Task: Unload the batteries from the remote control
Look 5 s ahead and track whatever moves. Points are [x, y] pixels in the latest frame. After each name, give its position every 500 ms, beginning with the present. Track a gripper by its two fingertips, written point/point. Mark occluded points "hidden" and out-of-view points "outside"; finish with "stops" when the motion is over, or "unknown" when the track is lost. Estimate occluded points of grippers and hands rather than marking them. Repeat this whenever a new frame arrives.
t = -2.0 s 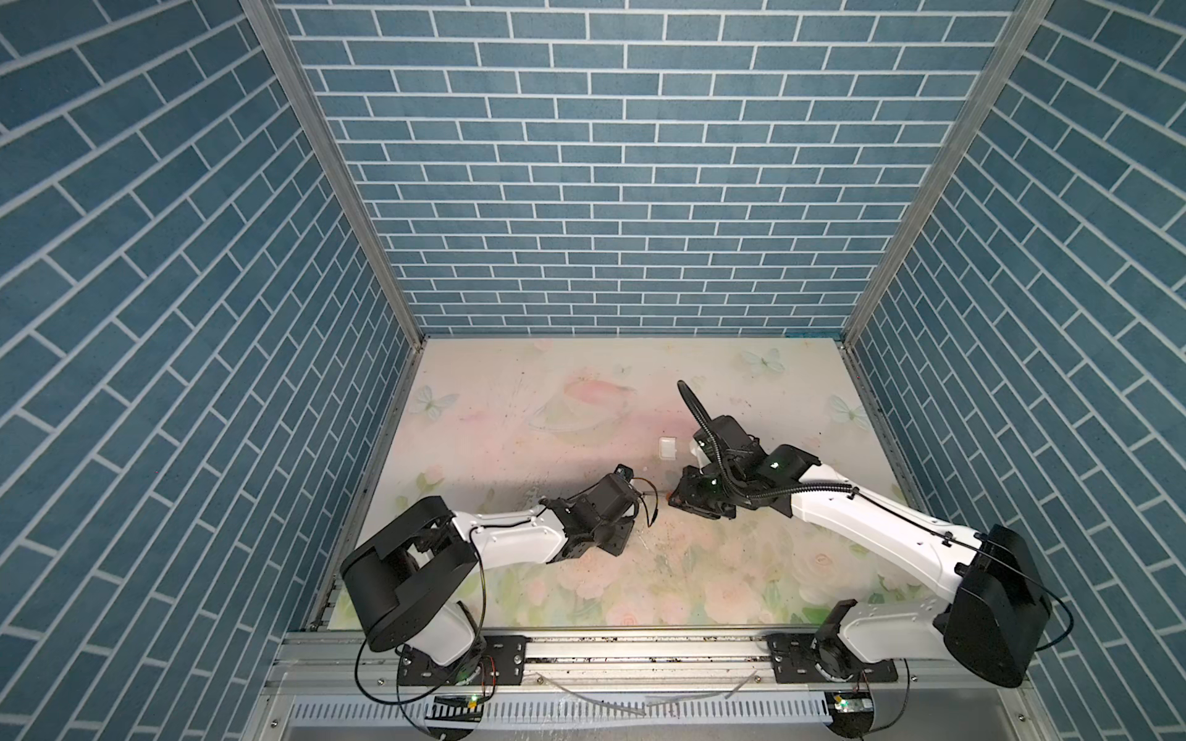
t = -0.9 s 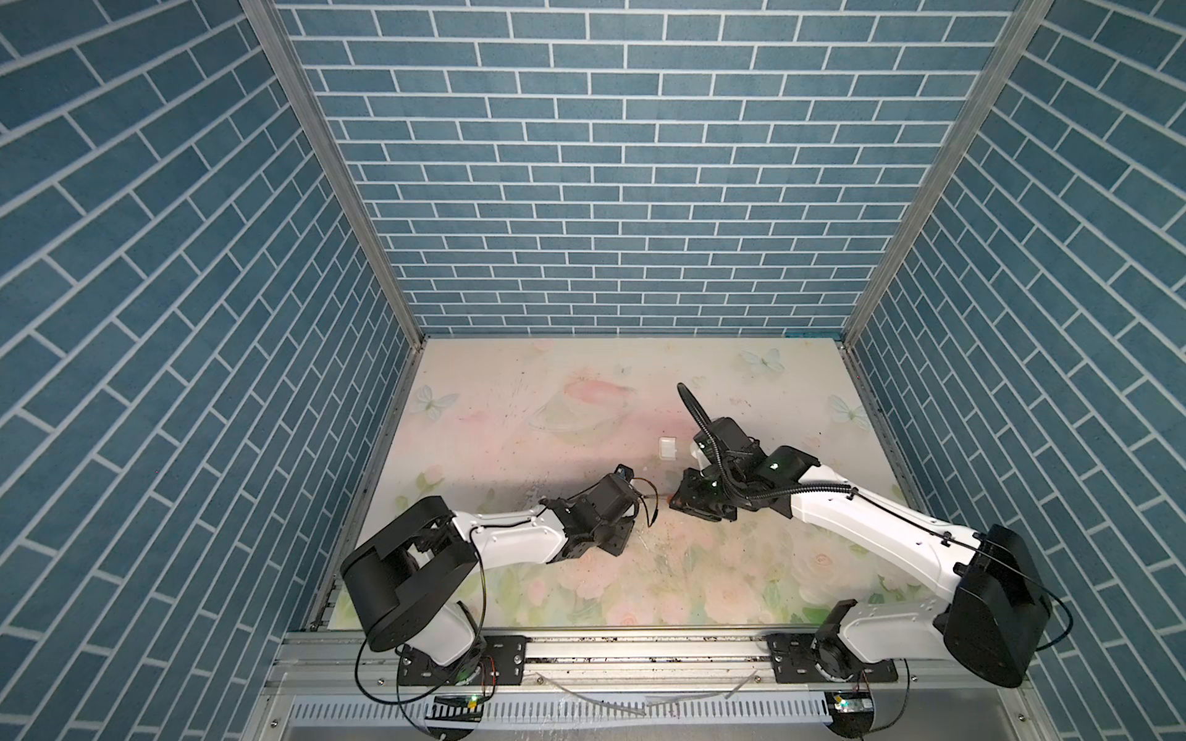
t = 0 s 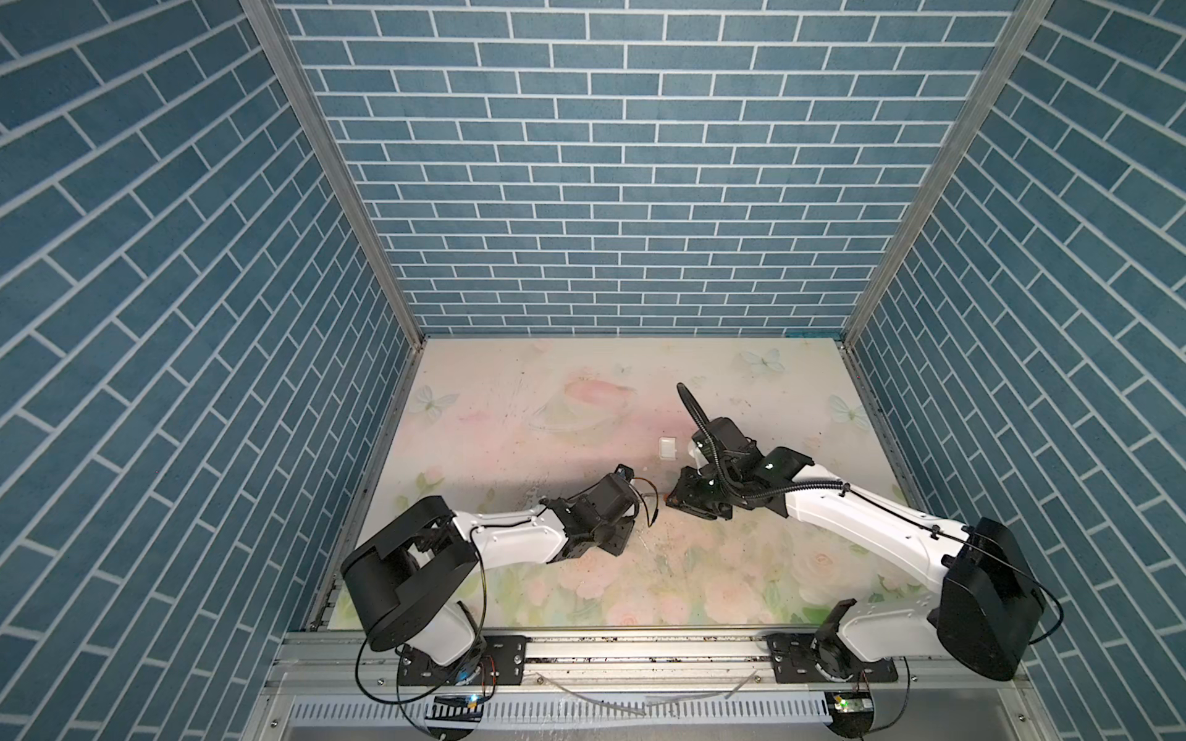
orange and black screwdriver: [676, 500] [684, 498] [699, 497] [713, 496] [716, 502] [714, 502] [712, 502] [710, 501] [710, 499] [708, 497] [719, 485]
robot's left gripper: [608, 523]/[629, 534] [610, 521]/[630, 534] [616, 523]/[635, 538] [623, 519]/[639, 538] [635, 516]/[648, 538] stops
robot's right gripper: [667, 503]/[677, 506] [678, 502]/[688, 504] [693, 498]/[703, 500] [711, 500]/[721, 502] [712, 510]/[722, 511] [709, 505]/[718, 505] [706, 508]/[715, 509] [705, 506]/[714, 506] [704, 504]/[713, 505] [702, 501]/[711, 502] [712, 494]/[721, 494]

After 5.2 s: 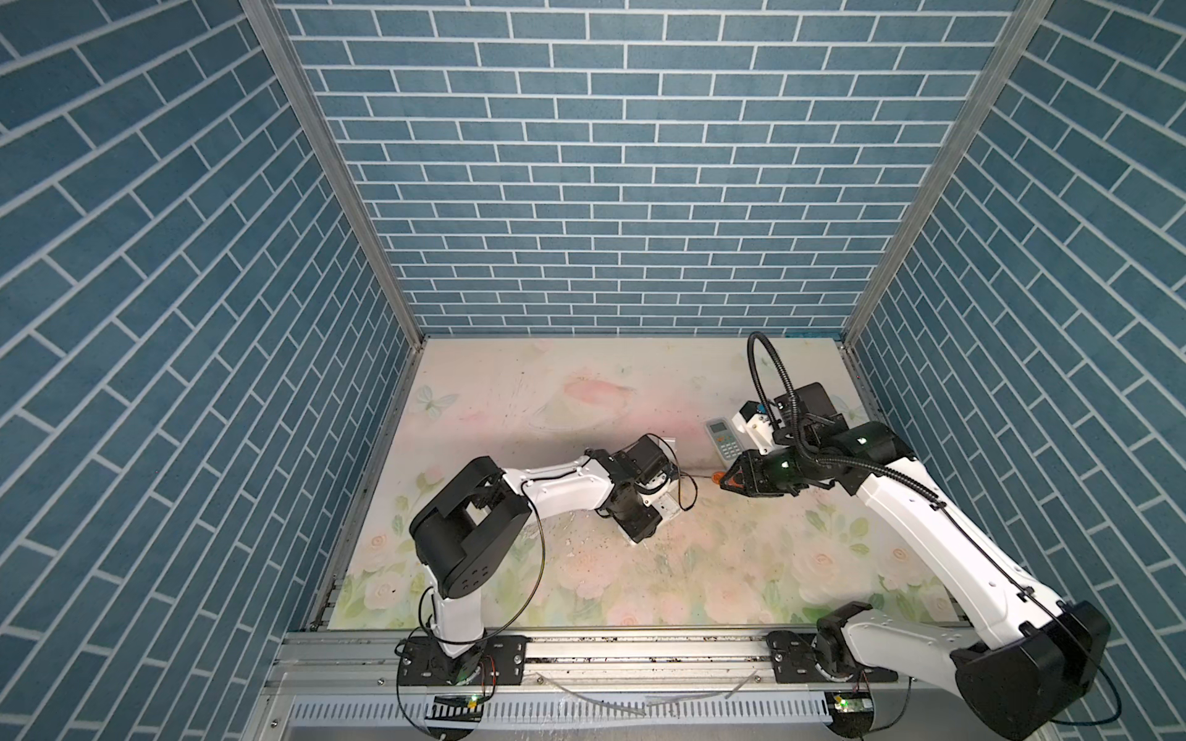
white remote control: [650, 517] [593, 506] [532, 473] [528, 465] [527, 463] [526, 459] [526, 453] [531, 457] [538, 469] stops
orange and black screwdriver: [725, 480] [741, 485] [782, 459] [806, 465] [797, 473] [791, 471] [789, 474] stops
robot's left gripper: [633, 517]/[650, 534] [582, 502]/[604, 509] [515, 473]/[539, 471] [518, 467]/[541, 464] [517, 466]/[540, 462] [513, 464]/[539, 459] [514, 456]/[540, 450] [510, 446]/[537, 439] [515, 445]/[542, 437] [516, 465]/[544, 457] [526, 470]/[553, 462]
robot's right gripper: [722, 485]/[731, 485] [742, 493]/[753, 493] [779, 454]/[790, 457] [794, 466]/[804, 471] [789, 473]/[799, 478] [785, 467]/[794, 472] [776, 491]/[787, 498] [774, 484]/[794, 497] [769, 457]/[794, 468] [730, 453]/[759, 453] [719, 454]/[751, 449]

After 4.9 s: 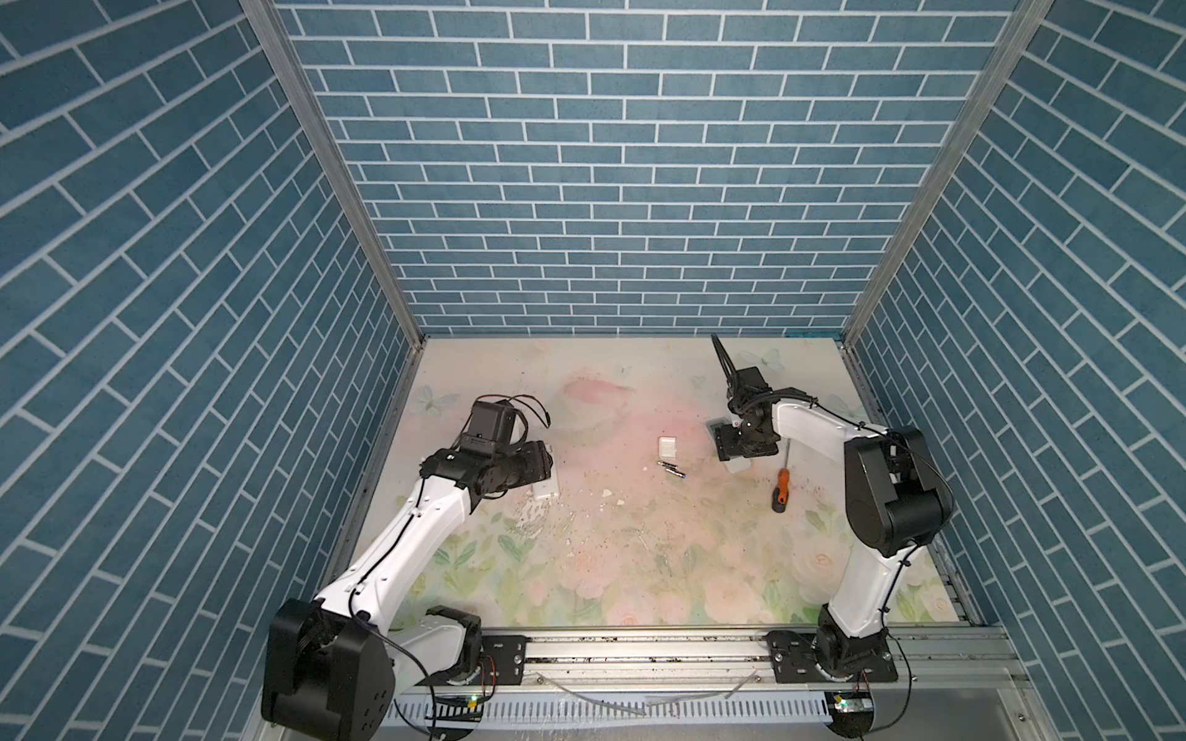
grey remote with display and buttons: [726, 443] [726, 443] [724, 440] [712, 439] [689, 454] [682, 454] [680, 452] [664, 435] [643, 402] [644, 395] [645, 389]
robot's left gripper: [524, 469]/[552, 461] [528, 471]/[554, 463] [566, 464]/[591, 459] [638, 440]/[657, 435] [661, 428]/[674, 423] [669, 425]/[674, 423] [668, 421]/[673, 419] [651, 405]/[655, 402] [627, 374]/[629, 371] [625, 368]/[626, 364] [628, 364]/[629, 361]
robot's right gripper: [720, 454]/[752, 450] [717, 456]/[744, 452] [716, 456]/[738, 453] [697, 454]/[720, 448] [680, 465]/[702, 458] [671, 466]/[693, 458] [669, 462]/[691, 455] [653, 431]/[681, 424] [665, 416]/[684, 421] [650, 393]/[660, 401] [645, 386]/[648, 390]

